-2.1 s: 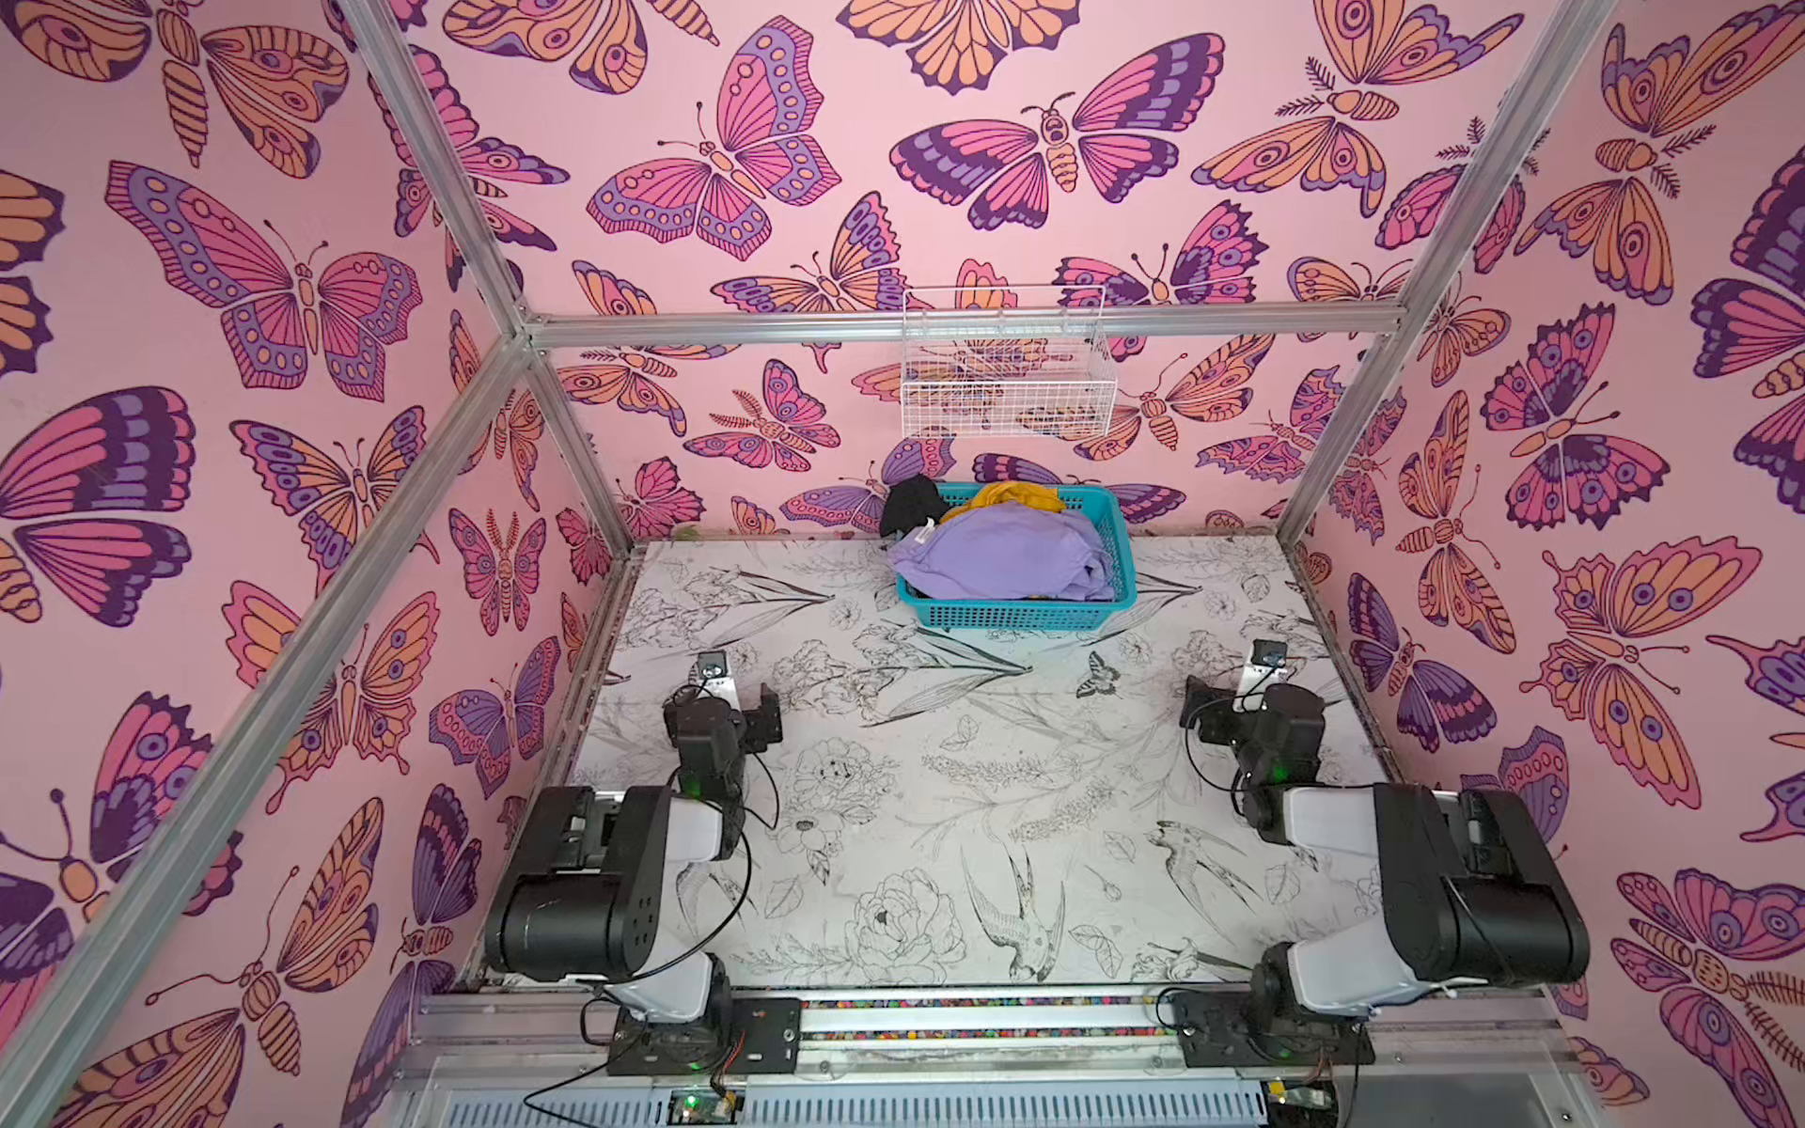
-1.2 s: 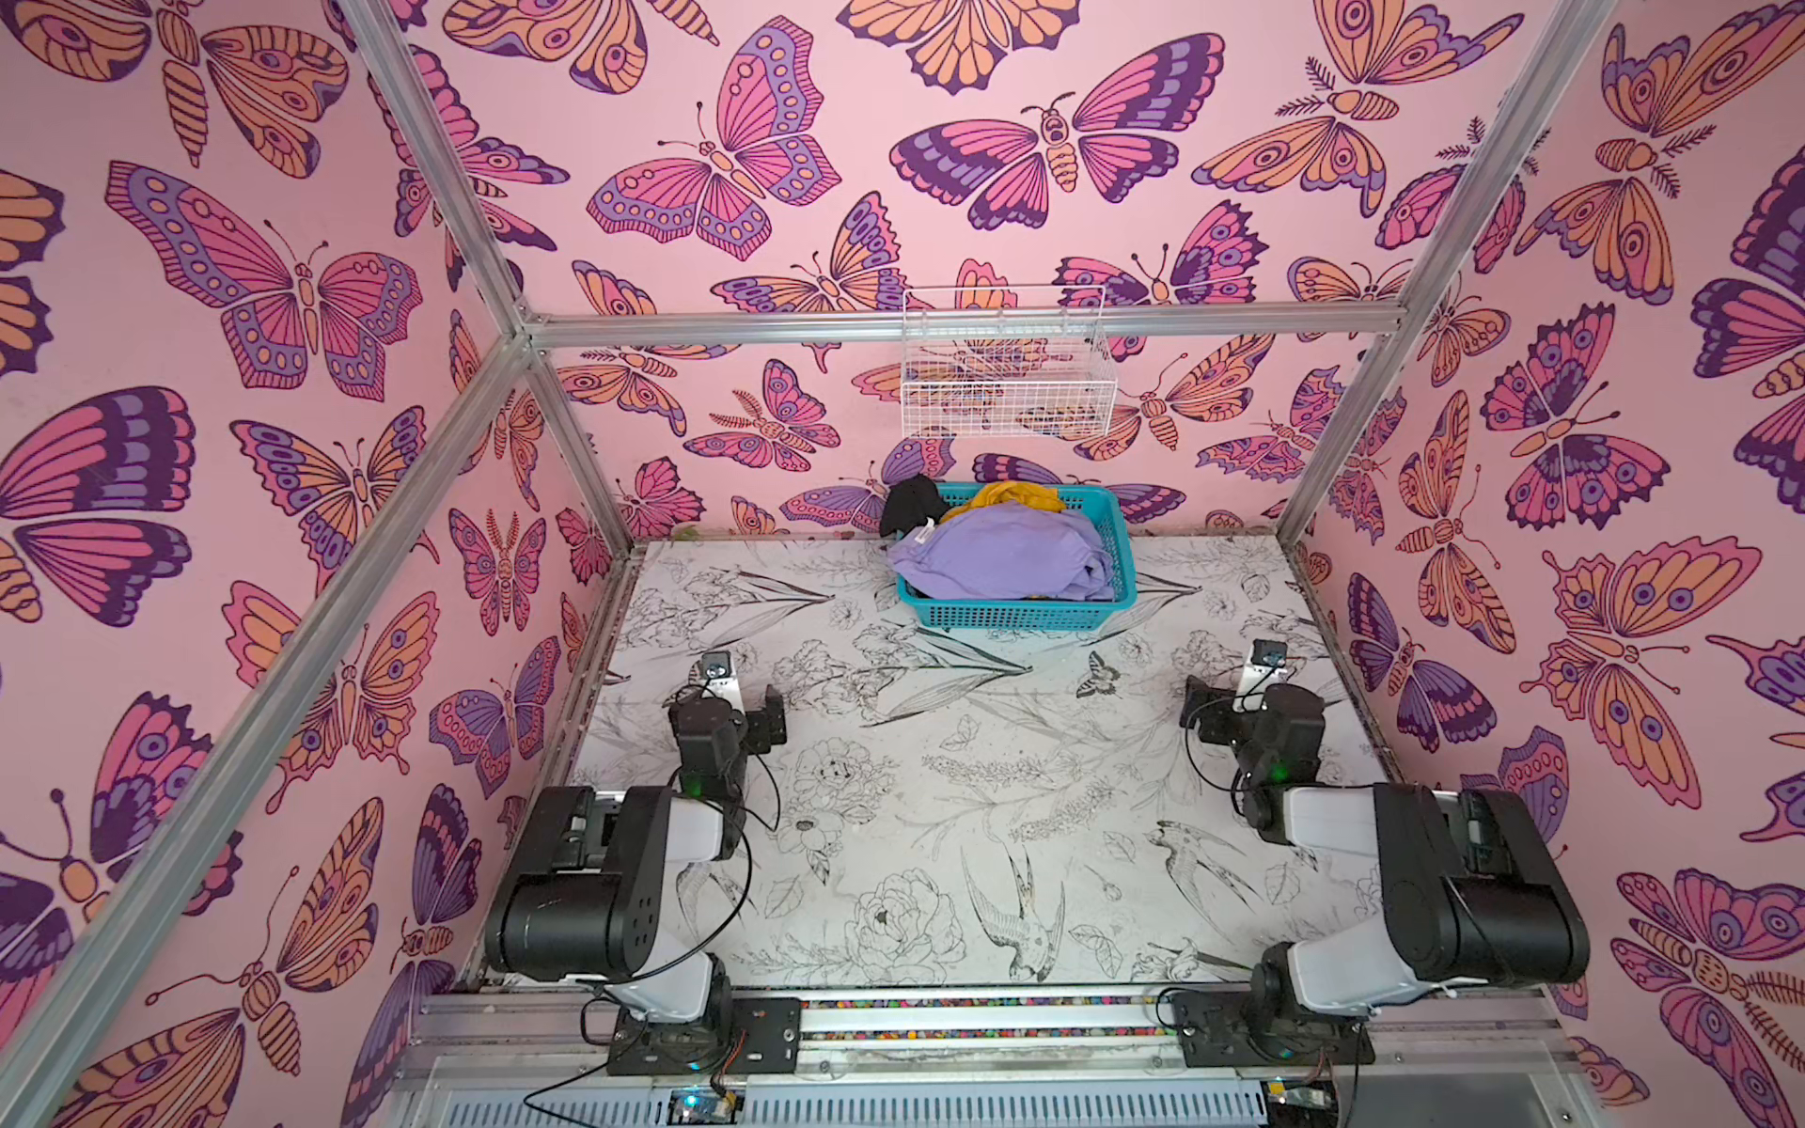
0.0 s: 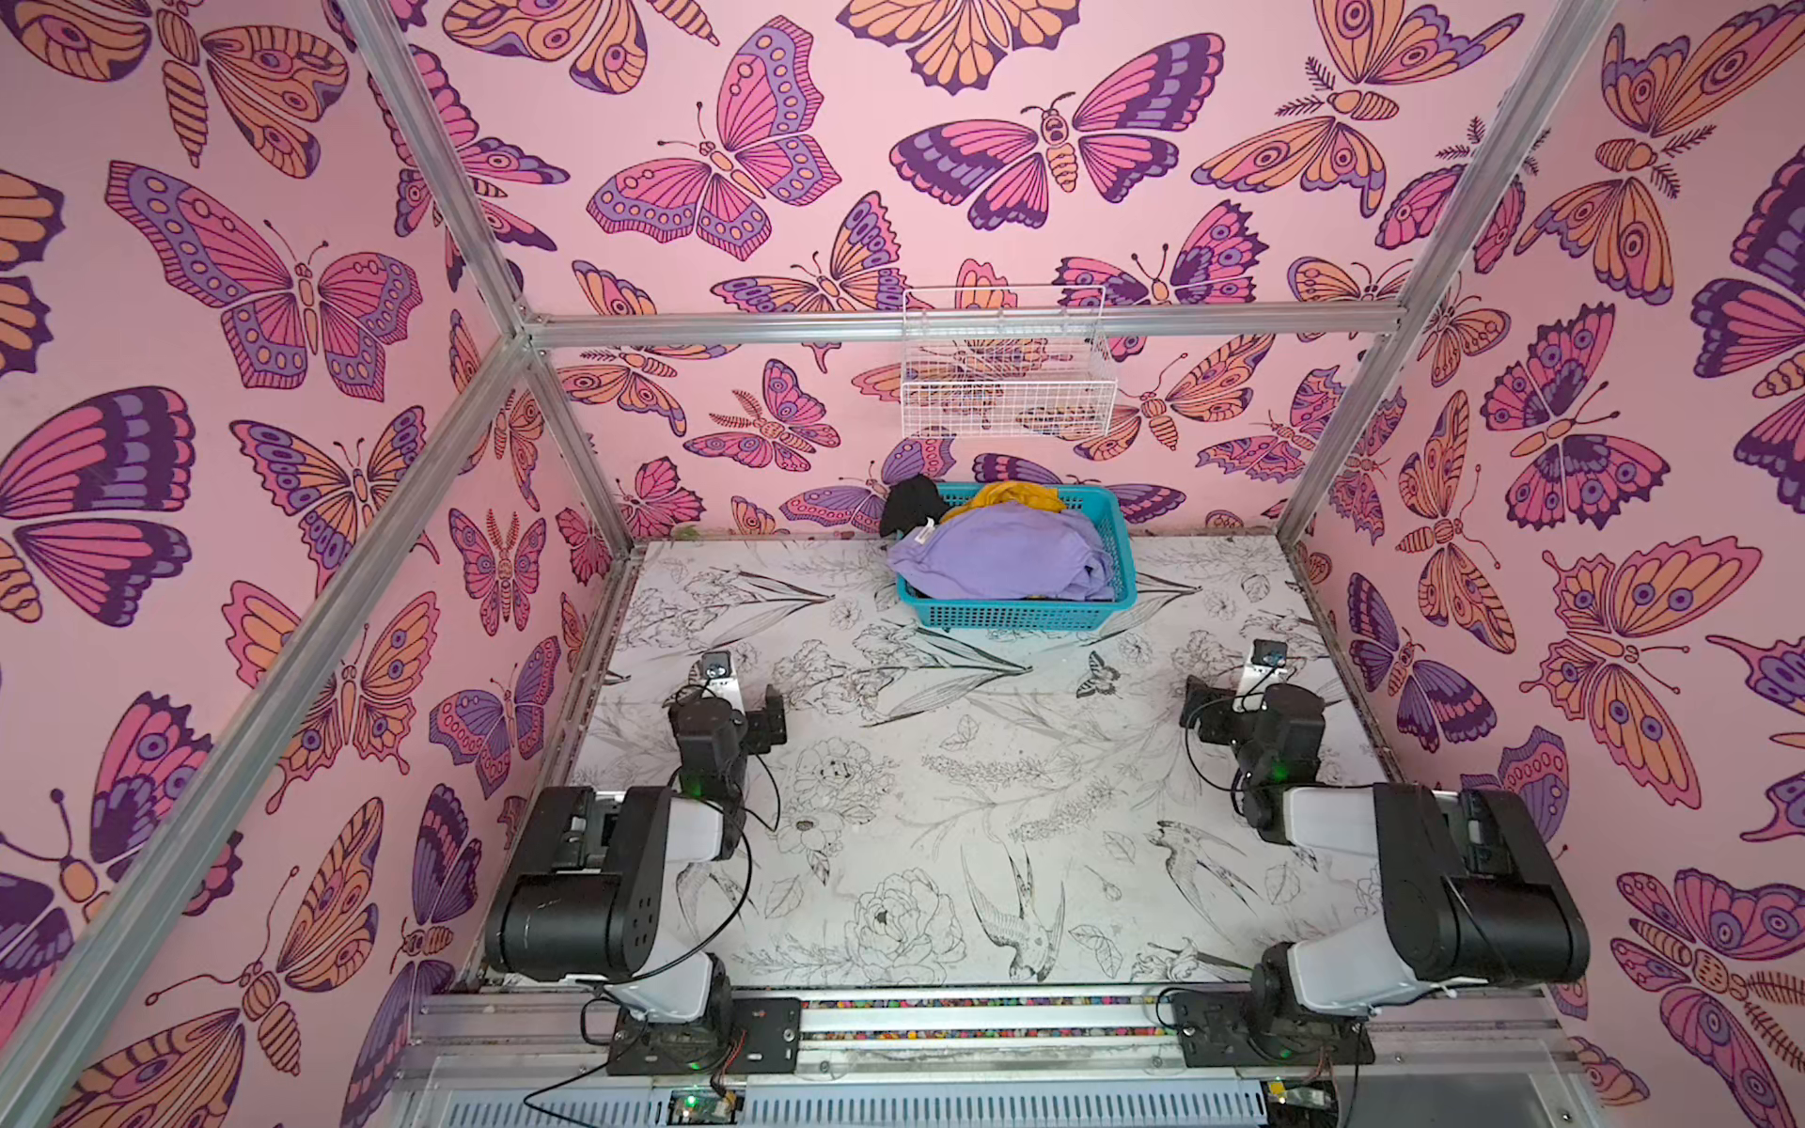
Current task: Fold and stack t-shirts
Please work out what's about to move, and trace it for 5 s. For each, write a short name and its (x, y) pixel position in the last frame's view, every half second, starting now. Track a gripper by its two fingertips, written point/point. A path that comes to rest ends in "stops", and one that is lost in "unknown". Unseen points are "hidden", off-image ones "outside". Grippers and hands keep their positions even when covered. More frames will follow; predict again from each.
teal plastic laundry basket: (1015, 558) (1015, 558) (1015, 558) (1015, 558) (1015, 558) (1015, 558) (1015, 558) (1020, 563) (1048, 604) (1084, 719) (1094, 750)
lavender t-shirt: (1004, 556) (1004, 556) (1004, 556) (1004, 556) (1004, 556) (1004, 556) (1004, 556) (1009, 559) (1036, 598) (1071, 725) (1080, 759)
black t-shirt: (917, 513) (917, 513) (917, 513) (917, 513) (917, 513) (917, 513) (917, 513) (922, 515) (953, 541) (996, 626) (1007, 649)
yellow t-shirt: (1010, 513) (1010, 513) (1010, 513) (1010, 513) (1010, 513) (1010, 513) (1010, 513) (1017, 517) (1053, 555) (1083, 678) (1091, 711)
robot's left gripper: (702, 694)/(769, 688) (673, 531)/(746, 510) (848, 569)/(839, 519) (714, 585)/(693, 606) (723, 647)/(762, 592) (680, 702)/(736, 659) (718, 731)/(779, 697) (756, 737)/(819, 712) (833, 729)/(884, 716) (890, 728)/(953, 716) (880, 753)/(930, 749)
robot's right gripper: (1191, 681)/(1257, 689) (1237, 567)/(1314, 582) (1163, 535)/(1175, 560) (1237, 478)/(1214, 518) (1213, 489)/(1256, 515) (1128, 546)/(1167, 556) (1107, 587)/(1144, 595) (1117, 587)/(1122, 588) (1177, 652)/(1189, 655) (1178, 860)/(1229, 869) (1140, 740)/(1191, 746)

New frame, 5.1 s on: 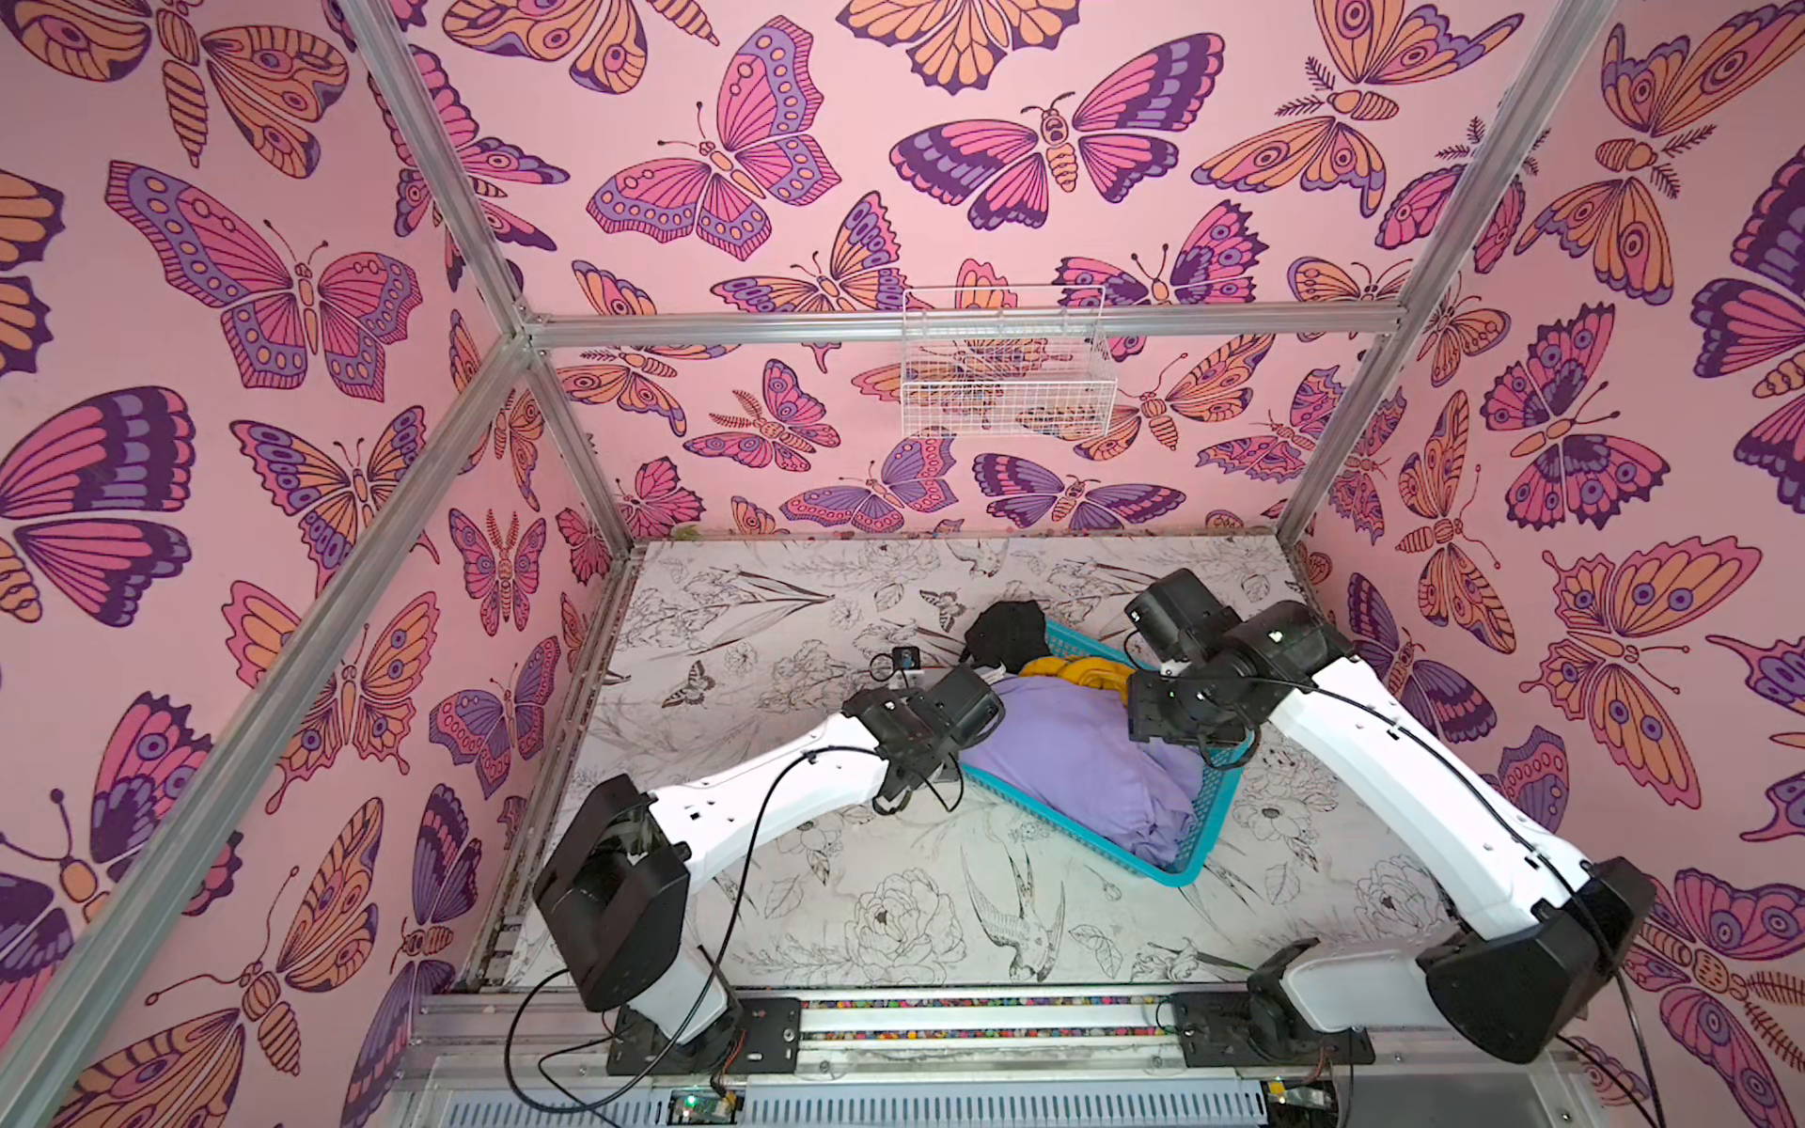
lavender t-shirt: (1080, 759) (1080, 759) (1080, 759) (1080, 759) (1080, 758) (1080, 757) (1073, 739) (1028, 673) (890, 637) (816, 709) (838, 748)
black t-shirt: (1007, 649) (1007, 649) (1007, 649) (1007, 649) (1007, 649) (1007, 649) (1005, 661) (1001, 695) stops
robot's left gripper: (882, 750)/(934, 747) (936, 709)/(990, 706) (922, 696)/(977, 694) (889, 728)/(949, 725) (905, 728)/(955, 722) (973, 709)/(974, 709) (982, 633)/(984, 633) (941, 387)/(944, 387) (681, 249)/(685, 249) (818, 543)/(824, 544) (829, 540)/(910, 545)
robot's right gripper: (1133, 725)/(1184, 729) (1136, 732)/(1187, 734) (1128, 737)/(1178, 738) (1116, 738)/(1164, 739) (1121, 741)/(1170, 742) (1120, 746)/(1164, 747) (1145, 751)/(1162, 750) (1133, 759)/(1135, 759) (1125, 746)/(1139, 746) (1112, 698)/(1124, 697) (1085, 671)/(1112, 668)

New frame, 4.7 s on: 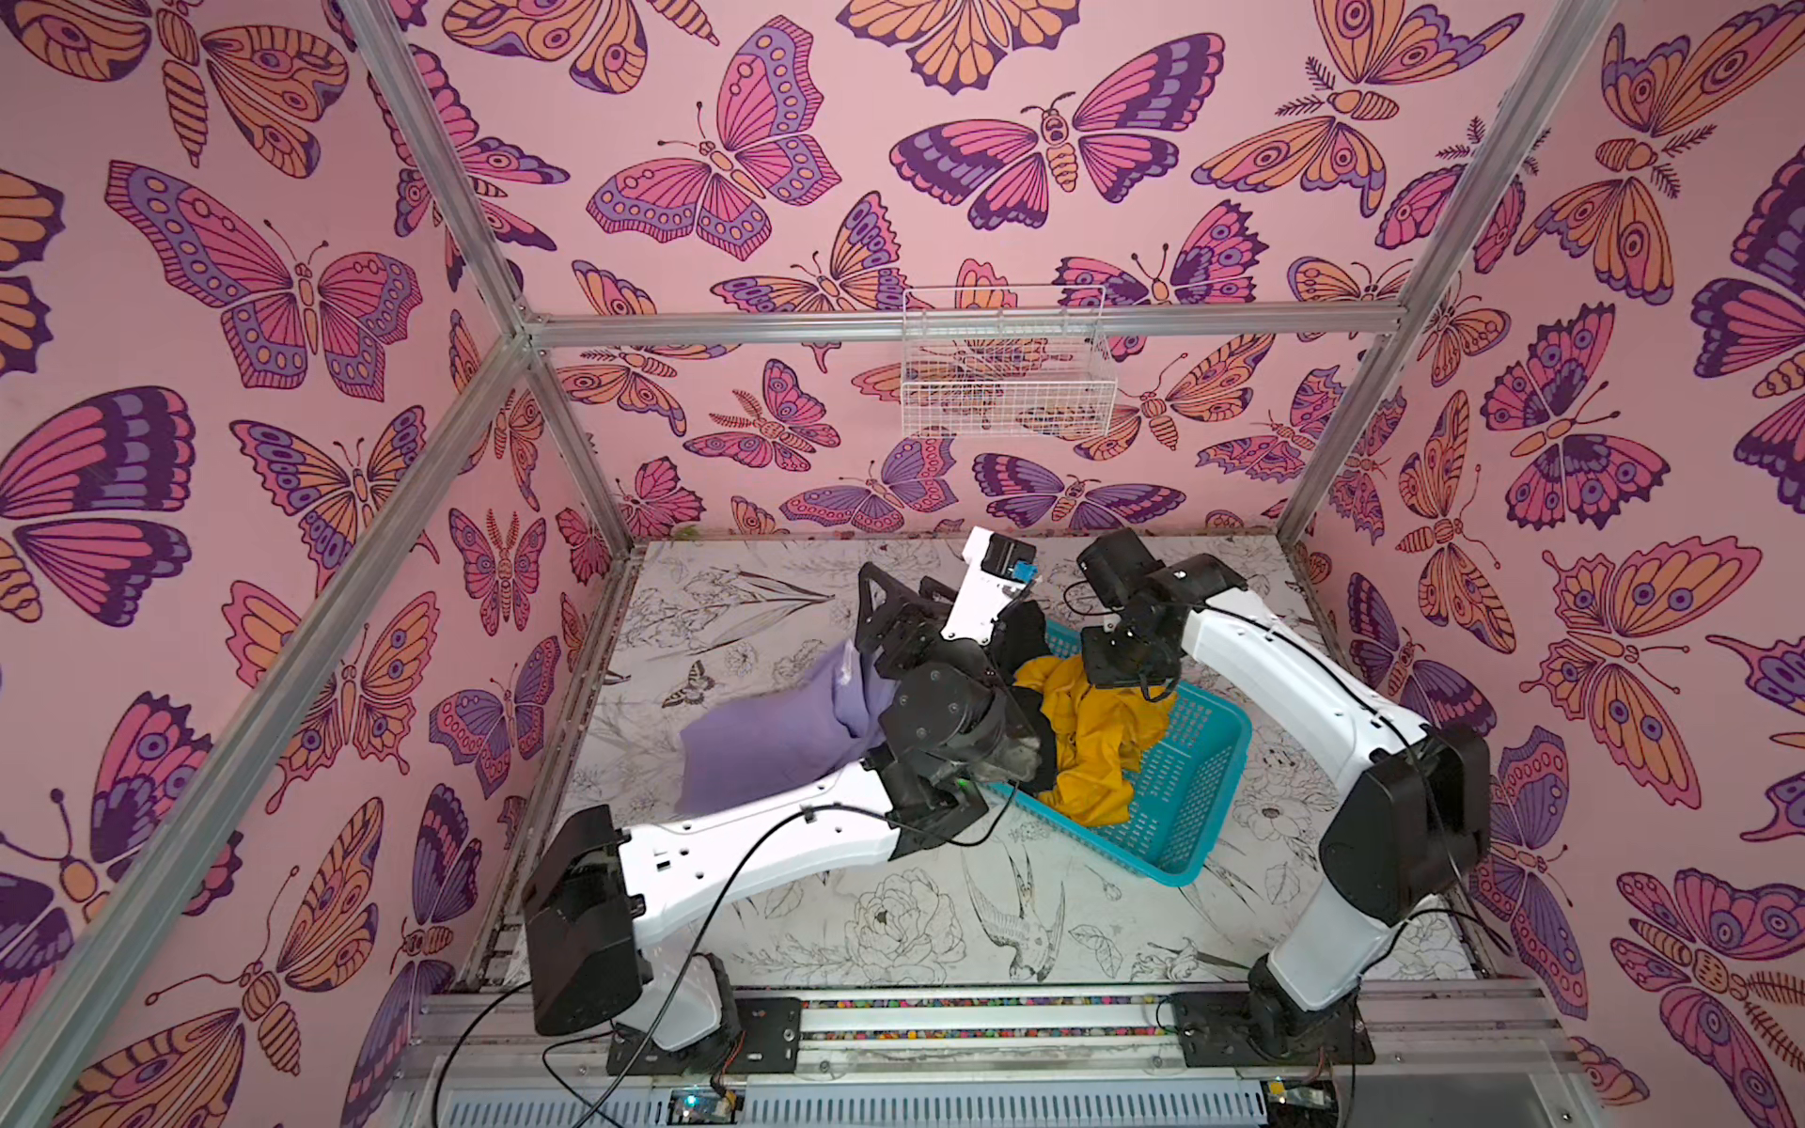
lavender t-shirt: (823, 736) (846, 754) stops
robot's left gripper: (866, 566)/(924, 577) (800, 499)/(884, 501) (576, 417)/(680, 405) (566, 388)/(675, 375) (499, 404)/(619, 372) (590, 341)/(716, 321) (685, 590)/(751, 579) (726, 686)/(739, 681) (738, 724)/(739, 723) (749, 725)/(750, 724) (768, 716)/(769, 715)
robot's right gripper: (1099, 678)/(1124, 676) (1079, 664)/(1105, 662) (1048, 676)/(1071, 677) (700, 476)/(751, 472) (699, 445)/(792, 441) (654, 503)/(736, 500) (906, 529)/(960, 511) (1096, 606)/(1111, 603) (1111, 642)/(1129, 643) (1093, 643)/(1110, 644) (1091, 643)/(1099, 643)

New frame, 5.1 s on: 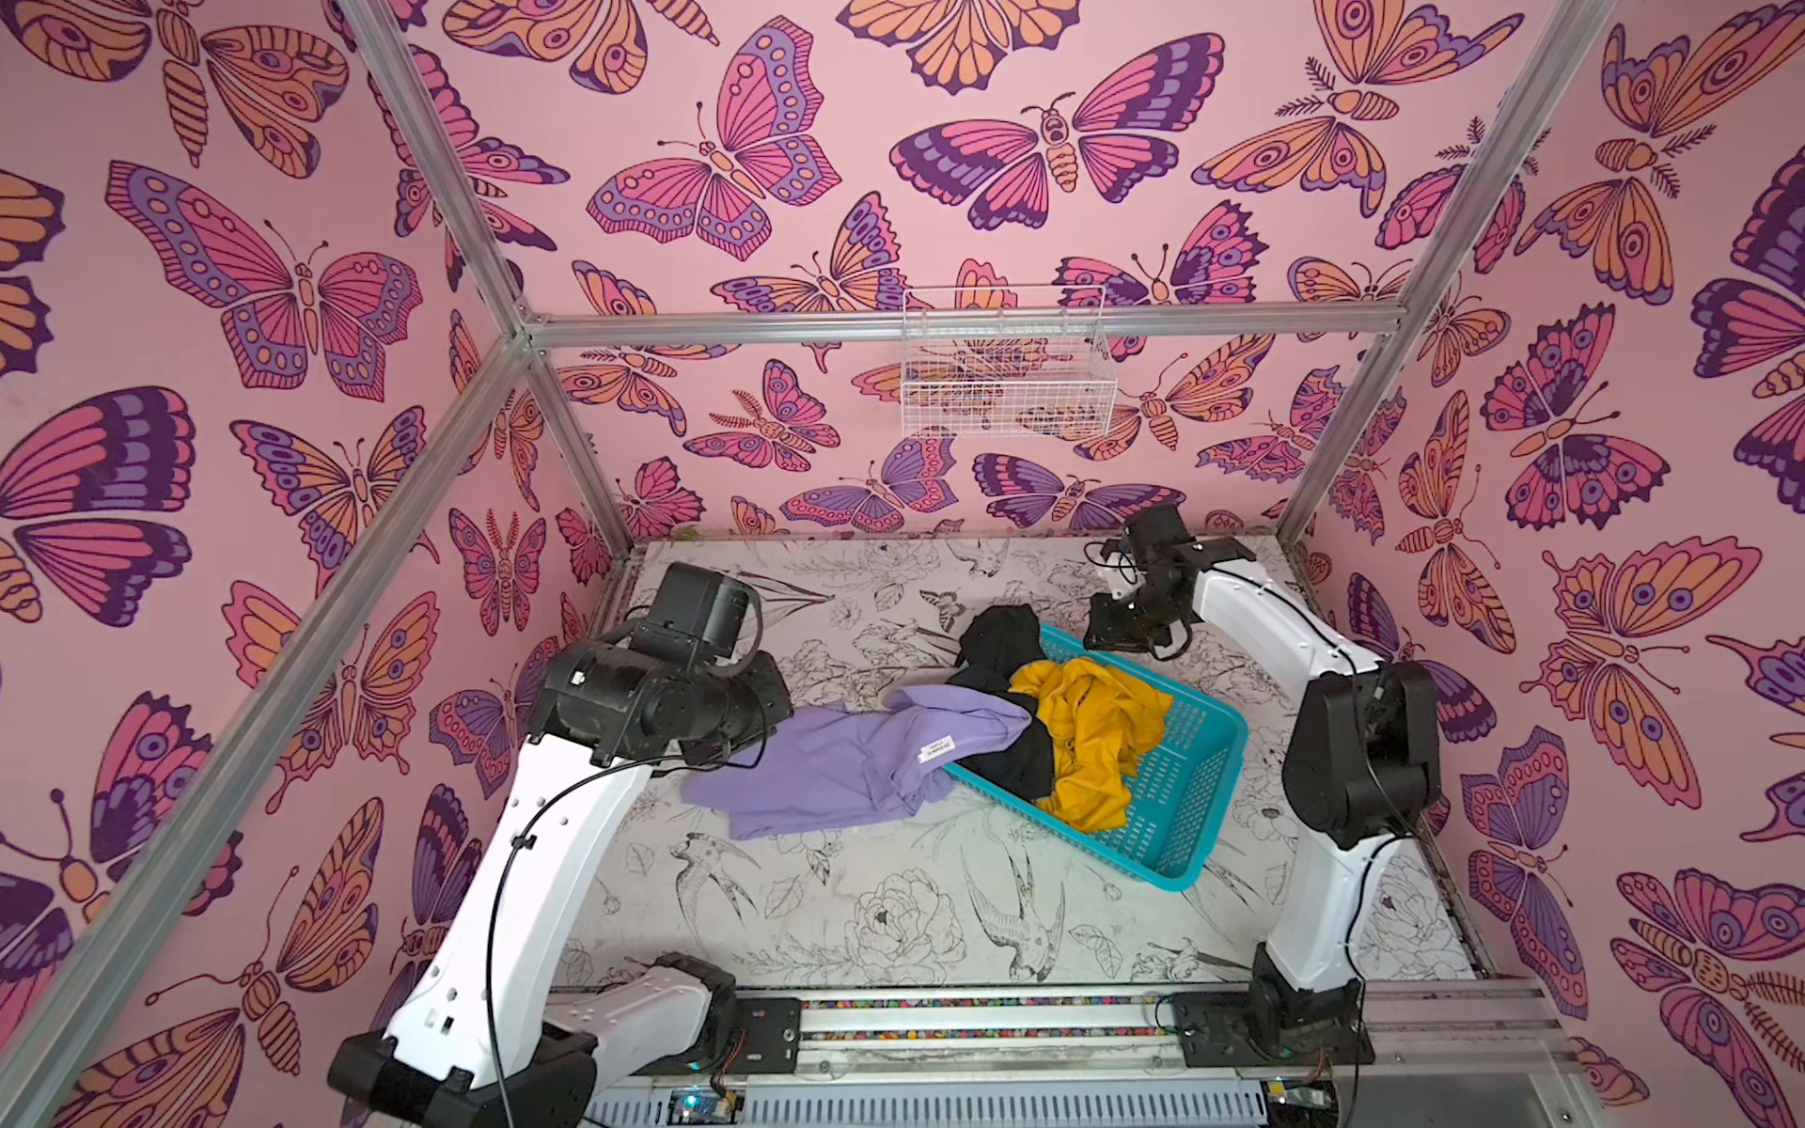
teal plastic laundry basket: (1091, 753) (1080, 765) (1064, 760) (1153, 732) (1226, 736) (1240, 739) (1257, 744) (1290, 757) (1323, 770) (1350, 775) (1375, 775)
lavender t-shirt: (852, 761) (837, 754) (821, 737) stops
black t-shirt: (1001, 697) (1002, 697) (1018, 668) (1134, 647) (1223, 659) (1244, 663) (1257, 666) (1268, 675) (1279, 684) (1295, 692) (1317, 703)
yellow t-shirt: (1089, 739) (1077, 752) (1063, 758) (1157, 745) (1229, 755) (1240, 764) (1249, 776) (1276, 784) (1303, 792) (1330, 798) (1361, 804)
robot's left gripper: (773, 714)/(774, 714) (777, 711)/(778, 711) (786, 716)/(787, 716) (789, 722)/(790, 721) (785, 728)/(786, 728) (797, 724)/(798, 723) (796, 724)/(797, 723) (797, 732)/(798, 732) (806, 731)/(807, 730) (795, 736)/(796, 736) (796, 742)/(797, 741)
robot's right gripper: (1084, 646)/(1100, 647) (1076, 691)/(1100, 692) (1107, 711)/(1115, 710) (1240, 705)/(1251, 704) (1287, 662)/(1323, 665) (1103, 708)/(1104, 709) (1142, 761)/(1143, 761) (1247, 772)/(1249, 772) (1163, 732)/(1165, 732) (1243, 767)/(1245, 767) (1268, 758)/(1270, 759)

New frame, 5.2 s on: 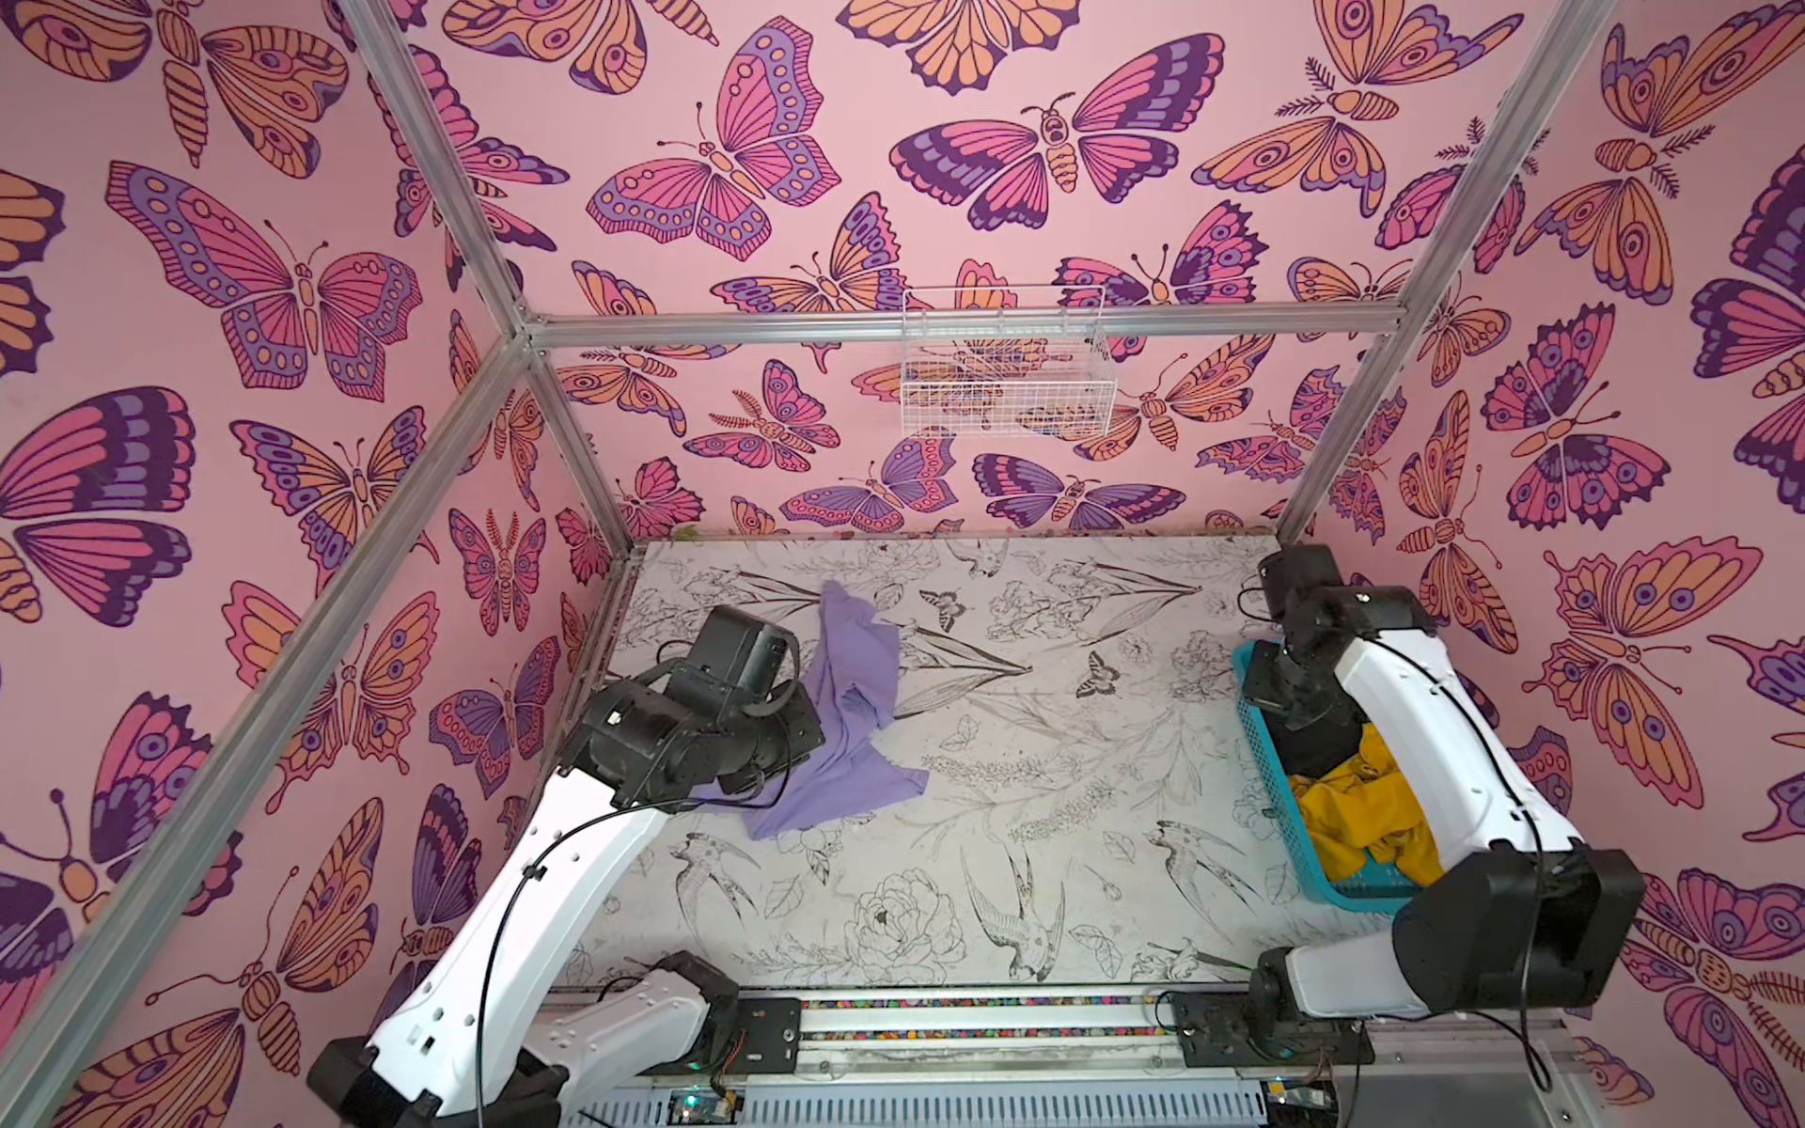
teal plastic laundry basket: (1385, 775) (1385, 775) (1378, 755) (1361, 715) (1345, 683) (1339, 670) (1337, 663) (1319, 638) (1309, 622) stops
black t-shirt: (1326, 708) (1324, 708) (1314, 688) (1297, 650) (1283, 622) (1278, 615) (1278, 618) (1269, 593) (1265, 574) stops
yellow t-shirt: (1373, 807) (1373, 807) (1368, 781) (1351, 732) (1334, 695) (1328, 685) (1328, 682) (1313, 658) (1308, 641) stops
robot's left gripper: (806, 737)/(807, 736) (806, 741)/(807, 740) (798, 762)/(799, 762) (770, 795)/(771, 794) (797, 789)/(798, 788) (826, 760)/(826, 760) (824, 760)/(825, 760) (821, 751)/(822, 751) (810, 707)/(811, 707) (789, 713)/(826, 704) (810, 702)/(884, 687)
robot's right gripper: (1284, 708)/(1286, 709) (1353, 730)/(1355, 730) (1340, 732)/(1341, 732) (1337, 643)/(1338, 644) (1328, 552)/(1328, 553) (1293, 596)/(1294, 596) (1286, 583)/(1287, 583) (1255, 546)/(1256, 546) (1158, 527)/(1201, 532) (1057, 710)/(1079, 713) (1055, 664)/(1070, 682)

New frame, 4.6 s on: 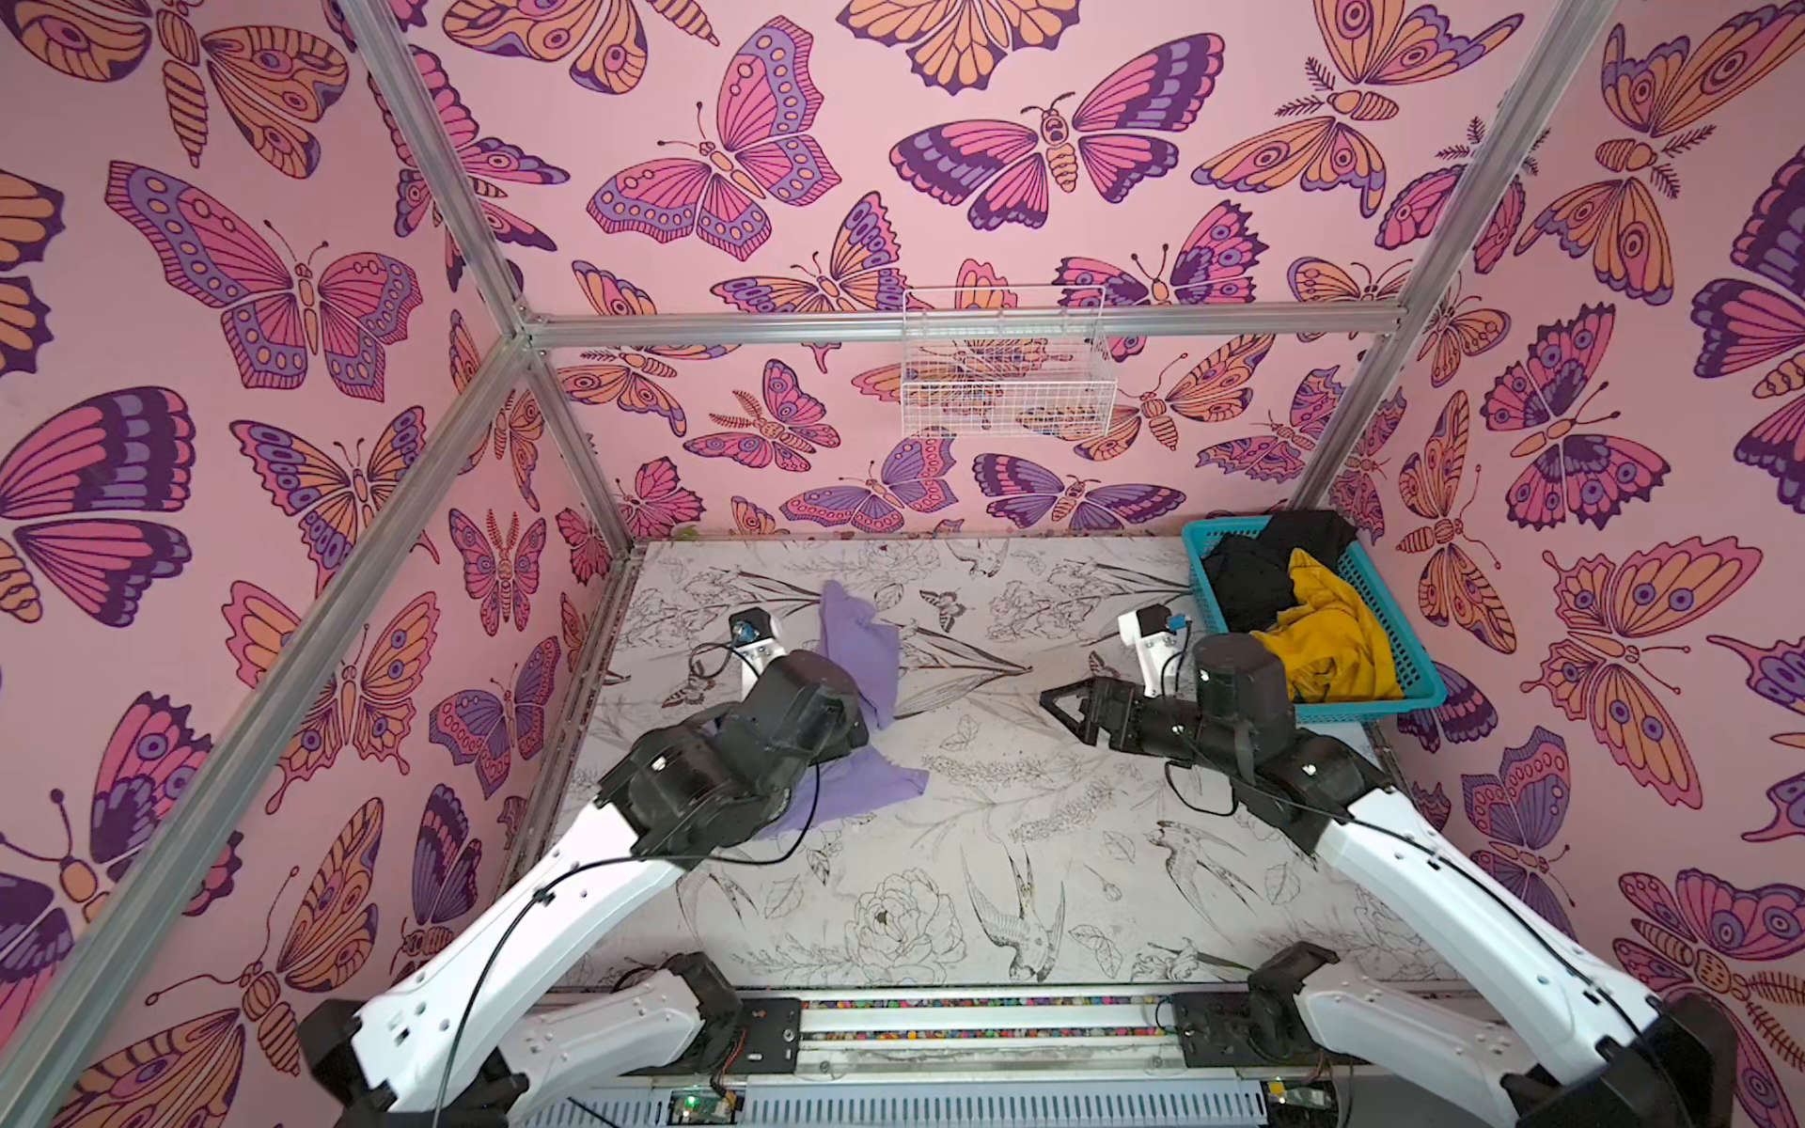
lavender t-shirt: (818, 733) (818, 733) (818, 733) (818, 733) (827, 737) (905, 769) (1060, 832) (1060, 832) (1060, 832) (1052, 821) (1042, 808)
robot's left gripper: (774, 712)/(847, 690) (814, 699)/(879, 685) (747, 743)/(814, 709) (800, 769)/(847, 743) (807, 749)/(807, 749) (1016, 752)/(1017, 752) (952, 761)/(1029, 752) (874, 798)/(920, 783) (926, 761)/(961, 749) (900, 773)/(937, 767) (901, 780)/(919, 778)
robot's right gripper: (1044, 697)/(1080, 705) (1061, 659)/(1078, 687) (1053, 660)/(1100, 678) (1088, 675)/(1143, 681) (1098, 678)/(1156, 684) (1084, 688)/(1142, 696) (1086, 700)/(1144, 704) (1084, 731)/(1146, 737) (1093, 731)/(1156, 738) stops

